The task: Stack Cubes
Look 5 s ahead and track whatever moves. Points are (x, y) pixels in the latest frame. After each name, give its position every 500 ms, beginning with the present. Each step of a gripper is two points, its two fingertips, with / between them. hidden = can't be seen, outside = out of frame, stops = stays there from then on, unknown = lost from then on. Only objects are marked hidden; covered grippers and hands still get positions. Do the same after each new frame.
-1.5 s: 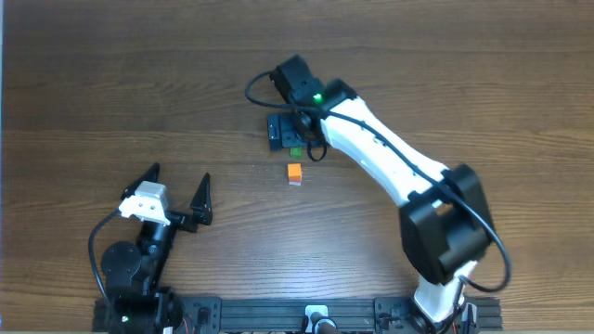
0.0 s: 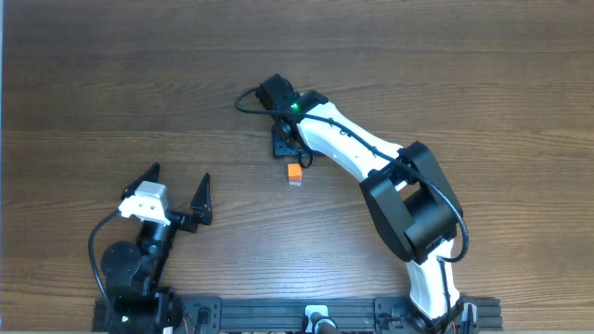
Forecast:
right gripper: (281, 151)/(313, 150) (284, 152)/(308, 151) (287, 152)/(303, 151) (288, 152)/(302, 151) (285, 140)/(299, 139) (281, 145)/(295, 144) (281, 155)/(296, 154) (284, 163)/(298, 163) (286, 167)/(300, 167) stops

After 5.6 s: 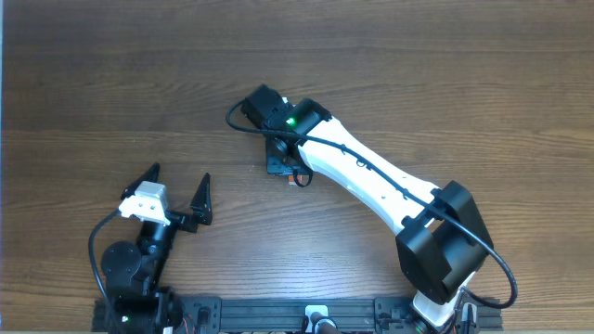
right gripper: (288, 167)/(303, 167) (288, 167)/(303, 167) (288, 167)/(303, 167) (288, 167)/(303, 167) (285, 167)/(305, 167) (263, 157)/(306, 155) (276, 127)/(325, 125) (274, 130)/(320, 128) (276, 131)/(315, 129) (282, 131)/(310, 130) (288, 130)/(304, 130)

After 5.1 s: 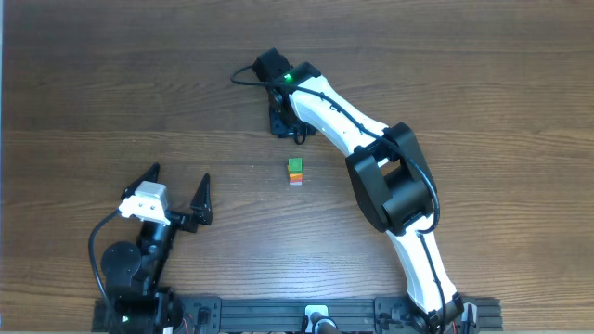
right gripper: (290, 130)/(303, 130) (289, 126)/(303, 126) (289, 122)/(303, 122) (284, 135)/(299, 135) (284, 154)/(300, 154) (286, 159)/(302, 159) (287, 162)/(303, 162) (287, 162)/(303, 162) (285, 162)/(304, 162) (284, 162)/(305, 162) (281, 152)/(311, 152)

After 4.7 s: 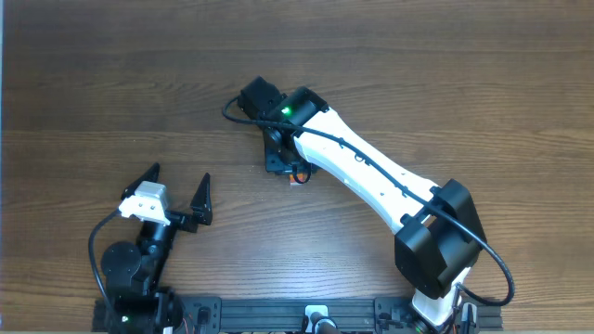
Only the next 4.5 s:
right gripper: (284, 162)/(305, 162) (279, 146)/(315, 145) (295, 128)/(342, 127) (392, 104)/(440, 110) (433, 129)/(488, 136) (425, 170)/(484, 171) (406, 176)/(464, 168) (400, 169)/(456, 159) (395, 170)/(449, 162) (394, 171)/(448, 162)

